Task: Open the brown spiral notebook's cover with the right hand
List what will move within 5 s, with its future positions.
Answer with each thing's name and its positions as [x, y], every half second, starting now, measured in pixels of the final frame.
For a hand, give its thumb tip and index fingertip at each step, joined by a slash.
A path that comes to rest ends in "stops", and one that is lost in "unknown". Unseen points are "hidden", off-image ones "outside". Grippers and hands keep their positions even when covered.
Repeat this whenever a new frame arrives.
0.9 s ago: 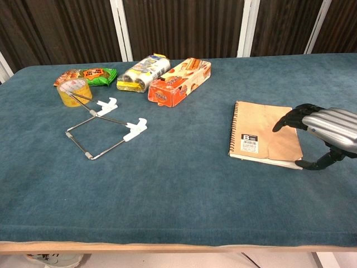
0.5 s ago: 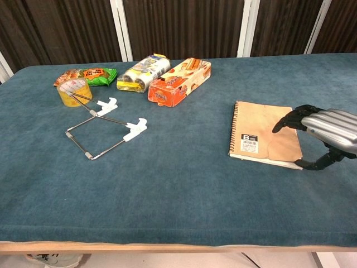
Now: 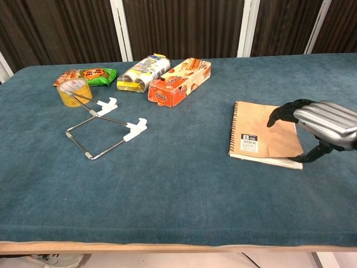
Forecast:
brown spiral notebook: [265, 133] [264, 133] [262, 133] [261, 132] [256, 130] [249, 126] [243, 124] [234, 122] [230, 121] stops
five-fingered robot hand: [289, 159]/[268, 126] [278, 139]/[262, 111] [263, 128]/[250, 109] [263, 130]/[258, 119] [252, 120]/[252, 109] [225, 112]/[227, 103] [210, 114]/[213, 105] [203, 106]/[193, 73] [210, 100]/[190, 49] outside outside

